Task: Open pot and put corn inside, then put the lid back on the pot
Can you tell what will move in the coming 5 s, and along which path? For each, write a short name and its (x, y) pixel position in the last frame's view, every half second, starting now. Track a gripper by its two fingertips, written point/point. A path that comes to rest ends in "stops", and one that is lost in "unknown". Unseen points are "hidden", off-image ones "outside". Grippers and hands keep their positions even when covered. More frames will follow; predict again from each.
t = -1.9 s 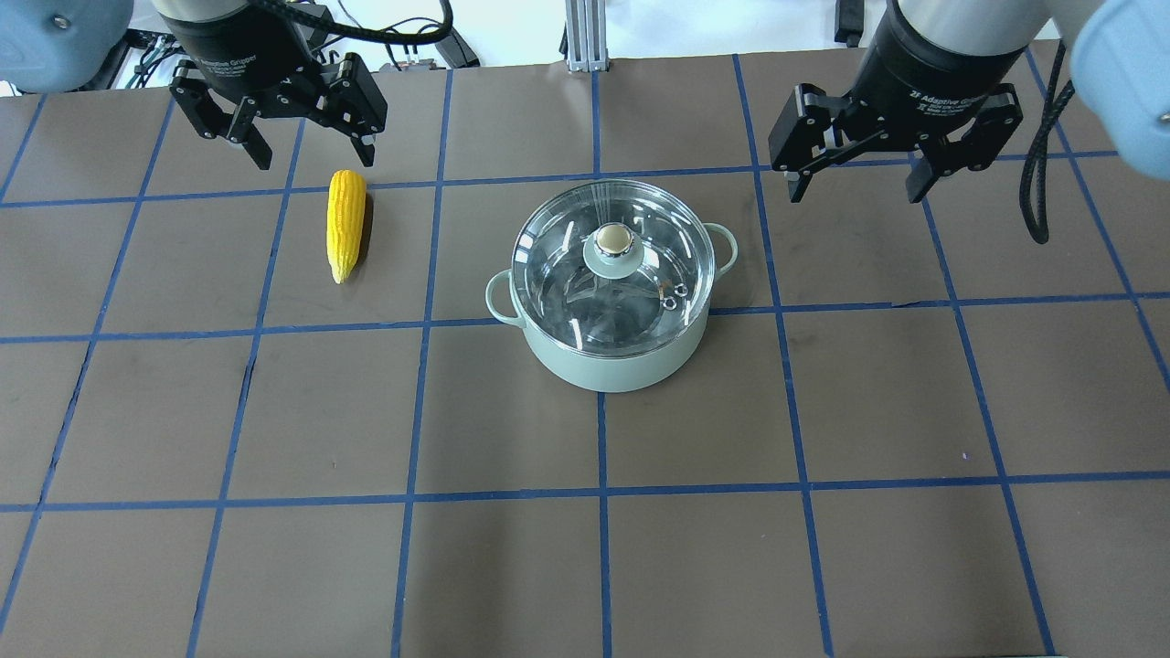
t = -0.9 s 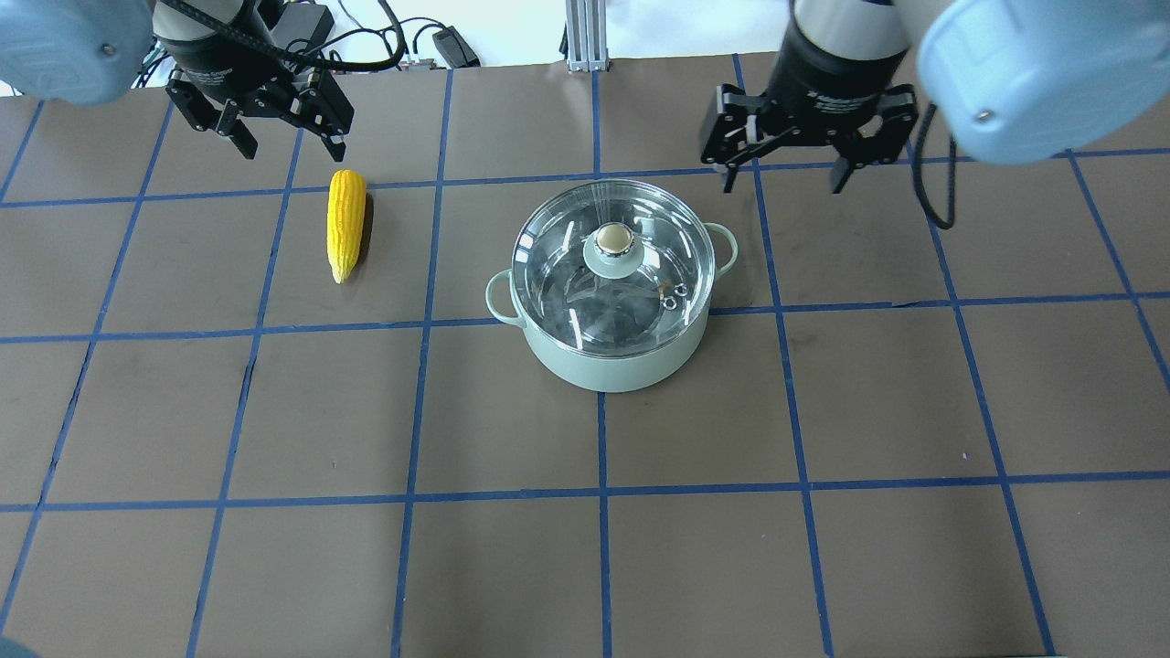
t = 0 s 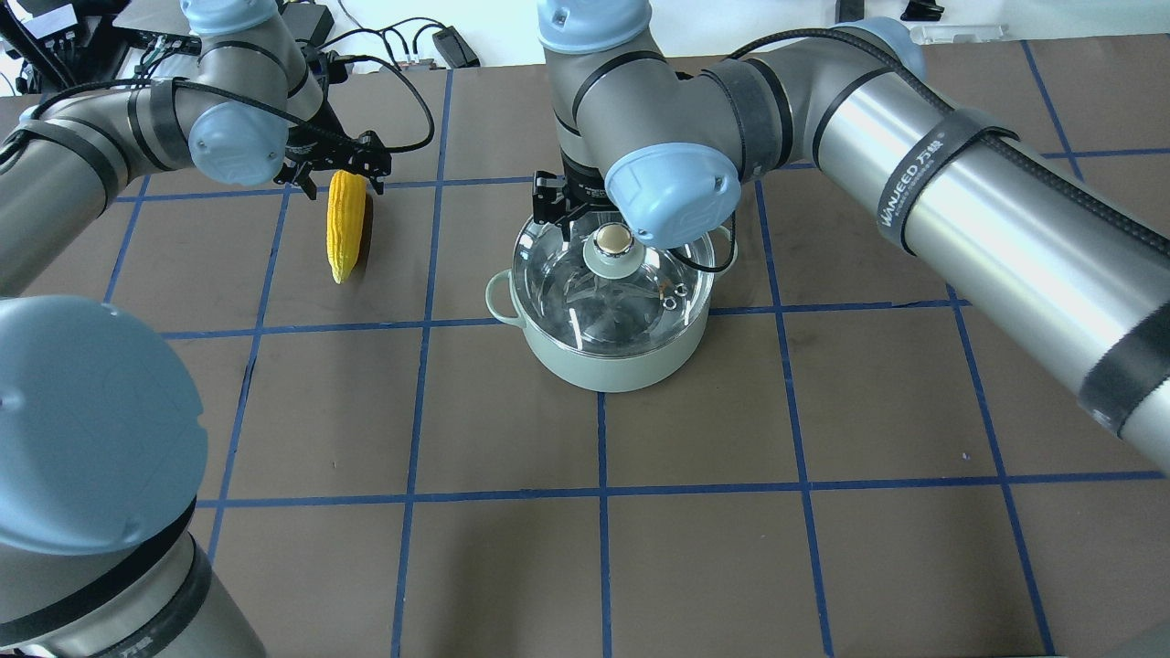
yellow corn cob: (344, 225) (344, 225) (337, 214) (330, 204) (362, 197) (465, 196) (542, 210) (585, 246) (618, 274) (627, 296) (625, 287)
glass pot lid with knob: (612, 267) (613, 267) (624, 253) (636, 239) (688, 226) (813, 212) (891, 210) (903, 221) (912, 230) stops
robot's left gripper: (316, 194)/(377, 189) (305, 212)/(363, 204) (316, 229)/(370, 221) (326, 223)/(353, 218) (332, 176)/(363, 171) (440, 157)/(466, 154) (549, 192)/(575, 188) (593, 227)/(620, 224) (611, 259)/(636, 258) (617, 277)/(644, 277) (585, 253)/(659, 252)
robot's right gripper: (572, 235)/(649, 235) (582, 248)/(653, 249) (599, 242)/(640, 243) (601, 226)/(642, 228) (659, 191)/(706, 193) (796, 174)/(852, 174) (891, 173)/(949, 171) (897, 187)/(956, 185) stops

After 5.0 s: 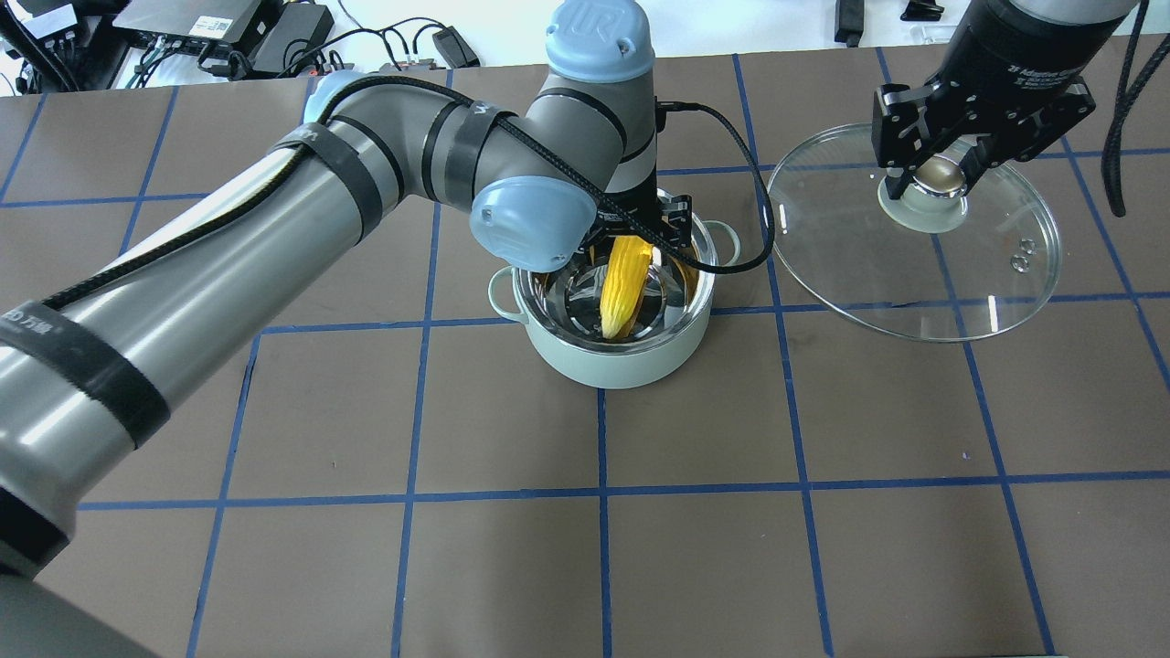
glass pot lid with knob: (912, 232) (867, 222) (837, 219) (675, 239) (612, 250) (614, 256) (616, 261) stops
robot's left gripper: (587, 254)/(659, 253) (559, 240)/(643, 239) (452, 190)/(536, 193) (356, 163)/(443, 165) (303, 160)/(391, 159) (308, 163)/(393, 162) stops
robot's right gripper: (897, 191)/(955, 189) (884, 190)/(943, 188) (726, 178)/(775, 178) (610, 201)/(654, 202) (594, 230)/(635, 230) (599, 233)/(640, 234) (600, 236)/(641, 236) stops

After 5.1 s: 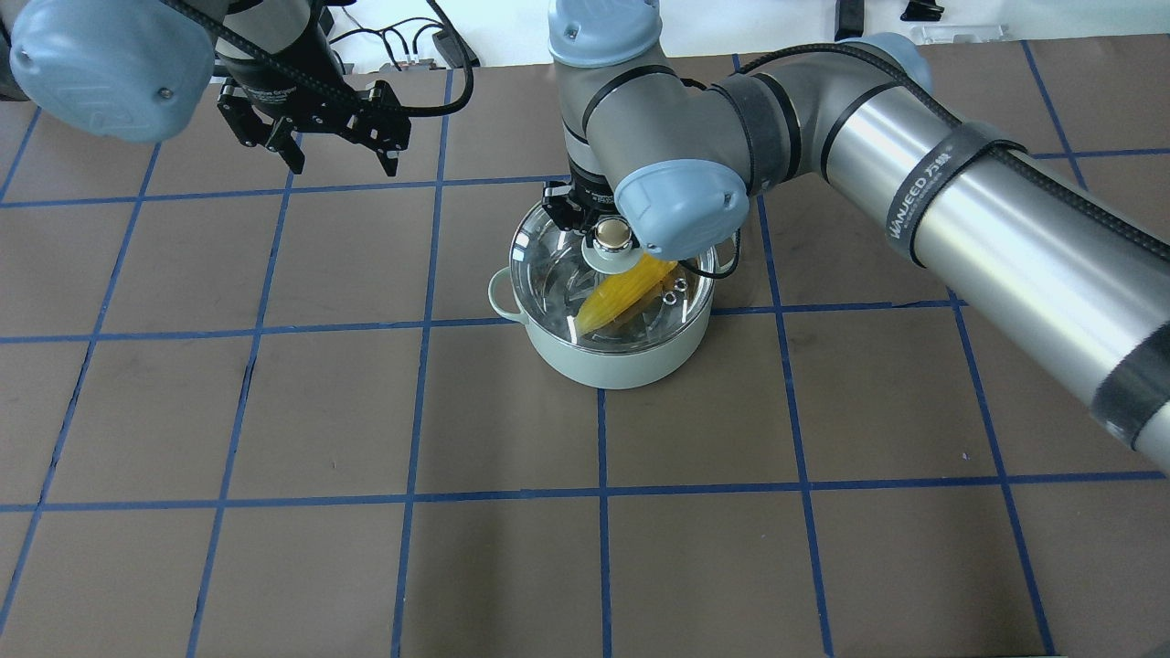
robot's left gripper: (307, 168)/(392, 169) (305, 167)/(390, 169) (305, 167)/(391, 169) (304, 166)/(390, 169) (304, 166)/(390, 169) (305, 167)/(391, 169) (306, 170)/(392, 171) (291, 187)/(381, 188) stops
robot's right gripper: (598, 243)/(638, 243) (600, 244)/(641, 244) (600, 240)/(640, 239) (596, 239)/(647, 239) (609, 207)/(695, 206) (725, 220)/(832, 213) (777, 213)/(883, 199) stops

